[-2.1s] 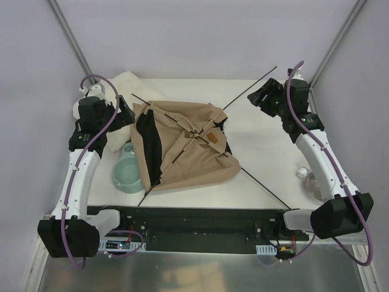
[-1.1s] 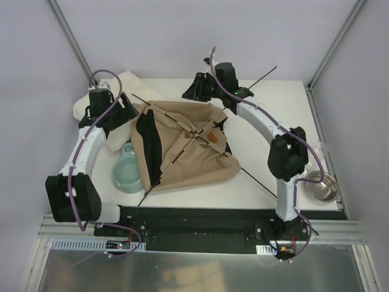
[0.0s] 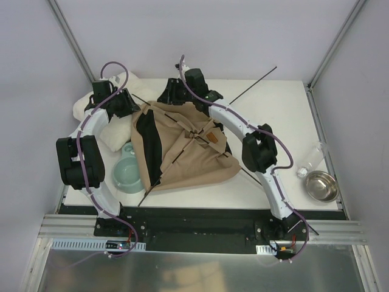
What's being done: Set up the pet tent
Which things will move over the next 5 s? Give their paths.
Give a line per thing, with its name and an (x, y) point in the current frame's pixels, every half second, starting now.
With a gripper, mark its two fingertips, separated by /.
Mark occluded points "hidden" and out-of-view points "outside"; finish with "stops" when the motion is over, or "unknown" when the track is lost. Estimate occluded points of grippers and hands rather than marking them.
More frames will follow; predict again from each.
robot's left gripper: (135, 110)/(140, 107) (136, 110)/(141, 108) (137, 112)/(138, 112) (138, 112)/(138, 112) (137, 113)/(137, 113) (137, 112)/(137, 112) (137, 112)/(137, 112) (135, 108)/(135, 108) (134, 105)/(134, 105) (132, 103)/(132, 103) (132, 102)/(132, 102)
robot's right gripper: (159, 100)/(164, 100) (157, 101)/(162, 101) (149, 110)/(159, 107) (163, 122)/(173, 118) (168, 118)/(174, 115) (165, 118)/(170, 115) (167, 120)/(169, 120) (172, 122)/(172, 122) (171, 125)/(171, 125) stops

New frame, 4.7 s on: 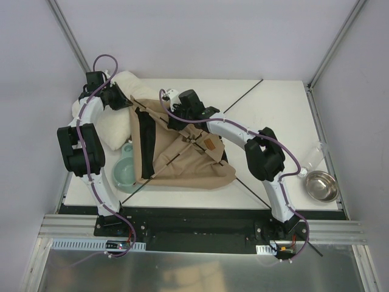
robot's right gripper: (169, 126)/(169, 126) (169, 124)/(169, 124) (168, 126)/(168, 126) (166, 126)/(166, 126) (165, 129)/(165, 129) (164, 126)/(164, 126) (160, 126)/(164, 123) (167, 127)/(181, 120) (224, 172)/(237, 164) (236, 181)/(242, 177) (235, 181)/(238, 178)

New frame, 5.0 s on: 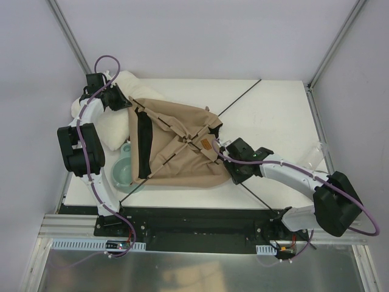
tan fabric pet tent with black poles: (179, 143) (179, 143) (178, 143) (177, 141) (181, 132) (187, 125) (191, 122) (197, 116) stops
robot's left gripper: (132, 103)/(132, 103) (132, 103)/(132, 103) (132, 103)/(132, 103) (132, 102)/(132, 102) (139, 91)/(139, 91) (160, 77)/(160, 77) (163, 88)/(172, 84) (151, 84)/(167, 79) (148, 76)/(165, 72) (148, 93)/(164, 88) (156, 112)/(171, 109)
robot's right gripper: (235, 181)/(239, 178) (235, 182)/(236, 181) (232, 179)/(233, 179) (229, 176)/(230, 175) (233, 169)/(234, 168) (243, 163)/(244, 163) (241, 161)/(242, 160) (239, 155)/(240, 155) (233, 155)/(236, 155) (231, 163)/(250, 164) (244, 172)/(255, 172)

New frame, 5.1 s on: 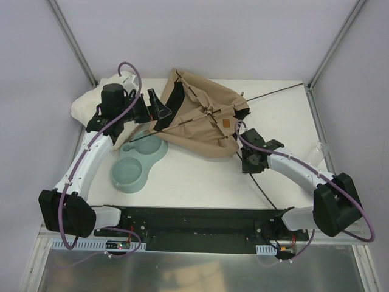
tan fabric pet tent with black poles: (198, 114) (196, 112) (195, 110) (194, 107) (193, 105) (192, 107) (190, 109) (191, 107) (191, 107) (191, 105) (191, 102)
robot's left gripper: (156, 113)/(171, 110) (155, 112)/(170, 110) (154, 112)/(169, 109) (163, 117)/(178, 115) (180, 116)/(192, 111) (189, 109)/(194, 106) (195, 105)/(195, 105) (200, 95)/(200, 95) (202, 97)/(202, 97) (202, 97)/(202, 97) (183, 88)/(200, 84)
robot's right gripper: (245, 172)/(249, 172) (239, 165)/(239, 165) (225, 152)/(225, 152) (210, 139)/(210, 139) (196, 143)/(196, 143) (192, 150)/(192, 150) (190, 149)/(197, 147) (204, 174)/(214, 170) (215, 185)/(223, 182) (219, 189)/(219, 189) (213, 183)/(213, 183)

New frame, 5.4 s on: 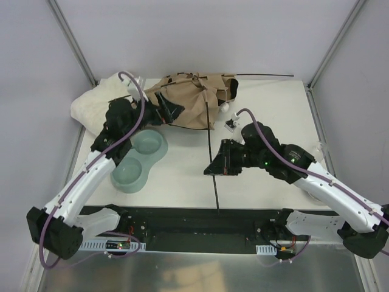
tan fabric pet tent with black poles: (190, 100) (184, 98) (182, 94) (180, 91) (179, 90) (179, 91) (181, 90) (181, 90) (180, 90) (178, 88) (177, 81)
robot's left gripper: (169, 107)/(184, 106) (191, 135)/(204, 133) (201, 125)/(214, 125) (200, 113)/(208, 114) (198, 114)/(198, 114) (193, 115)/(205, 117) (198, 111)/(209, 113) (200, 112)/(201, 112) (198, 112)/(198, 112) (197, 120)/(197, 120) (195, 128)/(195, 128)
robot's right gripper: (206, 172)/(206, 172) (198, 164)/(198, 164) (192, 155)/(192, 155) (188, 151)/(188, 151) (188, 150)/(188, 150) (186, 147)/(186, 147) (186, 145)/(186, 145) (185, 144)/(185, 144) (190, 148)/(190, 148) (197, 141)/(197, 141) (194, 130)/(194, 130)

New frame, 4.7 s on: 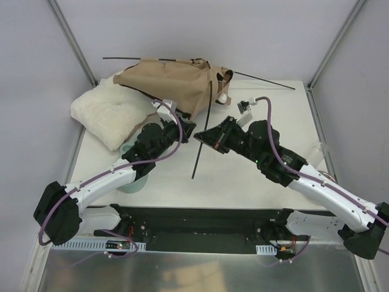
tan fabric pet tent with black poles: (177, 86) (177, 78) (174, 78) (170, 78) (169, 79) (168, 80) (168, 79) (168, 78) (168, 77) (168, 73) (168, 70)
robot's left gripper: (196, 123)/(196, 123) (192, 130)/(192, 130) (187, 134)/(187, 134) (185, 136)/(185, 136) (184, 138)/(184, 138) (184, 140)/(184, 140) (184, 139)/(184, 139) (184, 138)/(184, 138) (185, 137)/(185, 137) (185, 131)/(185, 131) (184, 129)/(184, 129)
robot's right gripper: (196, 135)/(196, 135) (193, 125)/(193, 125) (192, 118)/(192, 118) (191, 113)/(191, 113) (191, 113)/(191, 113) (188, 114)/(189, 115) (186, 123)/(191, 125) (183, 129)/(185, 130) (186, 128)/(186, 128) (191, 122)/(191, 122) (186, 113)/(186, 113)

